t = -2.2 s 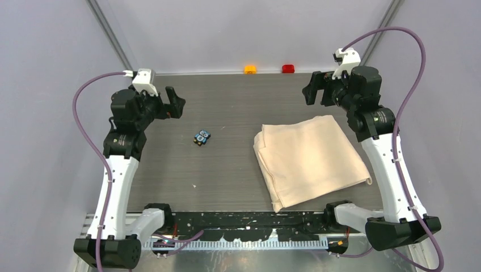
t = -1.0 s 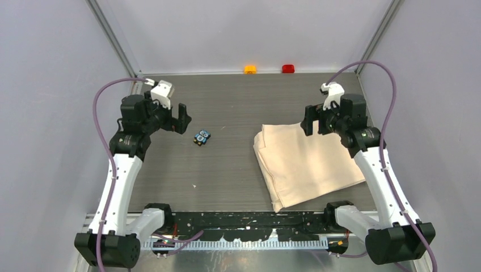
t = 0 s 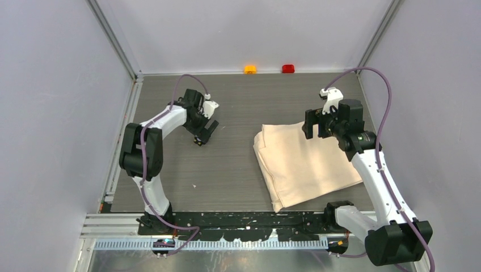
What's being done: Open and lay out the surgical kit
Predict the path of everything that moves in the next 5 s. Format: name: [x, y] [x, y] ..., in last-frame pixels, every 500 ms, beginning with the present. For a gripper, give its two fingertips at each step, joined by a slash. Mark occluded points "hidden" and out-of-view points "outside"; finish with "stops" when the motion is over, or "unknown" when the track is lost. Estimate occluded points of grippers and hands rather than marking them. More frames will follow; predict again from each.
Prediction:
small blue and black toy: [201, 137] [201, 133] [199, 109] [198, 93] [198, 86] hidden [198, 86] stops
robot's left gripper: [193, 130]/[208, 141] [201, 129]/[209, 134] [193, 95]/[202, 97] [193, 87]/[203, 87] [191, 87]/[209, 87] [196, 81]/[215, 84] [252, 142]/[267, 150] [263, 160]/[277, 162] [263, 158]/[271, 160] [252, 139]/[259, 140] [250, 141]/[264, 143]
robot's right gripper: [304, 128]/[324, 122] [304, 128]/[324, 123] [306, 130]/[326, 125] [308, 131]/[329, 127] [307, 131]/[328, 127] [323, 138]/[345, 135] [347, 150]/[369, 149] [344, 159]/[360, 158] [347, 158]/[352, 158] [317, 155]/[320, 155] [334, 141]/[351, 138]

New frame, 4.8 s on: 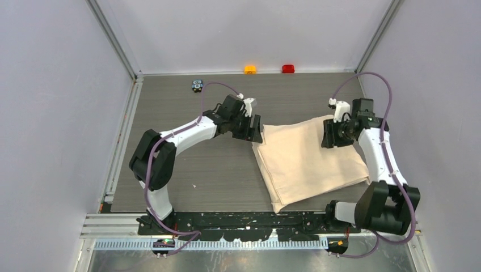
cream wrapping cloth: [308, 161] [308, 161] [309, 161] [305, 157] [283, 144] [268, 129] [258, 118] [247, 107] [247, 109] [245, 112] [245, 113]
robot's left gripper: [250, 139]/[262, 141] [256, 148]/[271, 150] [262, 159]/[273, 160] [257, 156]/[265, 155] [238, 138]/[244, 137] [221, 111]/[226, 109] [211, 102]/[216, 100] [208, 100]/[213, 98] [207, 103]/[212, 101] [207, 104]/[212, 102] [196, 92]/[211, 89]
robot's right gripper: [323, 145]/[332, 144] [342, 149]/[360, 148] [342, 158]/[352, 158] [340, 157]/[344, 156] [317, 148]/[321, 148] [292, 126]/[296, 126] [279, 114]/[284, 114] [277, 113]/[281, 113] [275, 115]/[279, 116] [270, 118]/[282, 118] [248, 105]/[259, 97]

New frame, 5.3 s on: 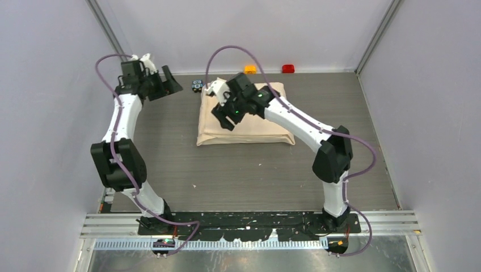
cream wrapping cloth: [245, 113] [245, 113] [245, 113] [250, 108] [269, 110] [281, 114] [281, 114] [281, 114] [281, 114] [274, 111] [255, 114]
robot's left gripper: [167, 94]/[183, 88] [151, 100]/[166, 93] [153, 104]/[168, 97] [156, 98]/[170, 94] [183, 93]/[196, 96] [255, 109]/[263, 123] [276, 130]/[279, 141] [277, 134]/[278, 137] [278, 134]/[278, 135] [235, 98]/[235, 98] [116, 133]/[136, 134]
robot's right gripper: [222, 127]/[230, 115] [210, 140]/[214, 130] [210, 132]/[212, 128] [232, 113]/[232, 113] [368, 110]/[391, 110] [345, 125]/[368, 126] [338, 130]/[359, 132] [336, 132]/[357, 133] [336, 134]/[356, 135] [334, 134]/[354, 135] [331, 129]/[351, 130]

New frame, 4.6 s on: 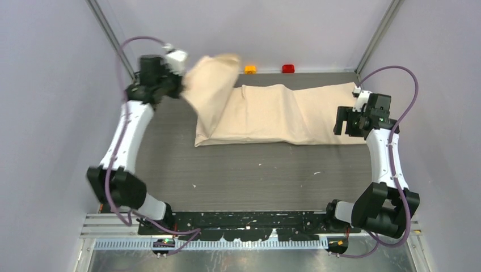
cream wrapping cloth: [271, 110] [249, 116] [249, 116] [249, 116] [249, 116] [249, 116] [249, 116] [249, 116] [250, 119] [251, 122] [251, 124]
robot's left gripper: [185, 88]/[186, 89] [110, 149]/[133, 150] [144, 105]/[166, 106] [195, 80]/[207, 79] [205, 87]/[213, 84] [210, 91]/[213, 89] [209, 88]/[211, 87] [213, 83]/[213, 82] [211, 98]/[211, 98] [213, 125]/[213, 125] [212, 124]/[213, 124]
robot's right gripper: [335, 130]/[355, 132] [329, 129]/[349, 130] [305, 125]/[323, 121] [295, 118]/[311, 114] [296, 130]/[313, 125] [297, 130]/[313, 125] [297, 130]/[313, 125] [297, 130]/[314, 125] [293, 123]/[308, 117] [261, 110]/[271, 99] [256, 113]/[261, 97]

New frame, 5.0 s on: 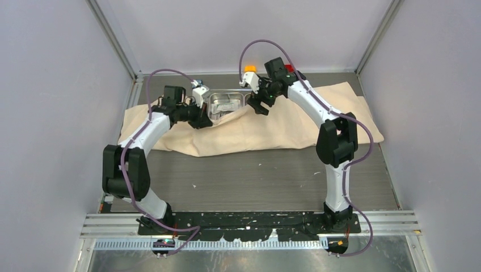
cream wrapping cloth: [251, 124] [251, 124] [251, 124] [251, 127] [251, 131] [251, 134] [250, 136] stops
robot's left gripper: [212, 124]/[213, 124] [211, 125]/[212, 125] [211, 125]/[211, 125] [207, 127]/[207, 127] [201, 153]/[202, 154] [178, 177]/[181, 182] [183, 134]/[197, 145] [194, 130]/[211, 134] [191, 139]/[204, 143] [181, 149]/[182, 149] [149, 172]/[150, 172]
robot's right gripper: [256, 113]/[261, 97] [258, 113]/[261, 98] [259, 106]/[259, 103] [266, 114]/[266, 114] [272, 150]/[272, 150] [278, 185]/[278, 184] [281, 170]/[285, 160] [285, 158]/[290, 150] [284, 158]/[289, 150] [283, 156]/[288, 149] [279, 148]/[285, 141]

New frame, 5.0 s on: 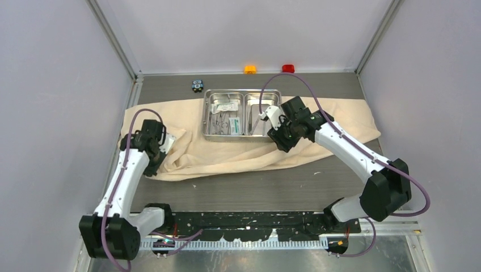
cream wrapping cloth: [247, 137] [240, 145] [239, 147] [239, 147] [238, 147] stops
robot's left gripper: [146, 174]/[148, 175] [146, 153]/[166, 166] [175, 143]/[192, 153] [173, 147]/[183, 152] [157, 153]/[157, 153] [113, 178]/[114, 178] [88, 189]/[116, 195] [101, 163]/[130, 165] [145, 134]/[168, 140] [159, 128]/[180, 138] [161, 121]/[180, 134]
robot's right gripper: [279, 148]/[285, 141] [279, 149]/[285, 141] [281, 150]/[286, 143] [281, 150]/[287, 143] [284, 149]/[289, 142] [286, 143]/[292, 137] [300, 132]/[312, 125] [298, 125]/[310, 119] [290, 132]/[303, 128] [291, 149]/[296, 147] [308, 163]/[308, 163]

